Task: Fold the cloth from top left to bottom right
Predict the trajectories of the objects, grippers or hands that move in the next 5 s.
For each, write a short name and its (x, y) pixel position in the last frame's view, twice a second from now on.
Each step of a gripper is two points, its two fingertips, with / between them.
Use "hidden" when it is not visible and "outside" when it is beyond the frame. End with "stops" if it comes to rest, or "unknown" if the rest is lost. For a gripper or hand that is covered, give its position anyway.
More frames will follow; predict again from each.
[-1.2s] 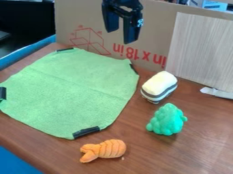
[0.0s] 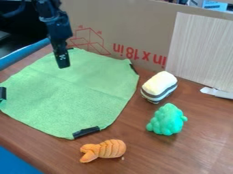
black robot gripper: (62, 55)/(64, 67) (60, 49)/(62, 59) (62, 41)/(64, 50) (59, 44)/(62, 52) (60, 42)/(62, 50) (62, 47)/(65, 54) (63, 51)/(65, 57) (63, 53)/(64, 56) (64, 53)/(64, 55) (68, 55)/(67, 57) (70, 78)/(69, 82)

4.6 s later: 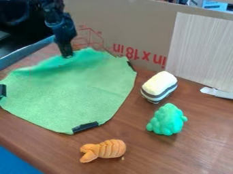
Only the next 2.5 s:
green cloth: (69, 90) (71, 95) (71, 99) (70, 102) stops
black robot gripper: (68, 55)/(68, 57) (70, 84)/(69, 88) (71, 108)/(69, 113) (73, 124)/(68, 129) (72, 114)/(65, 122) (52, 86)/(56, 96)

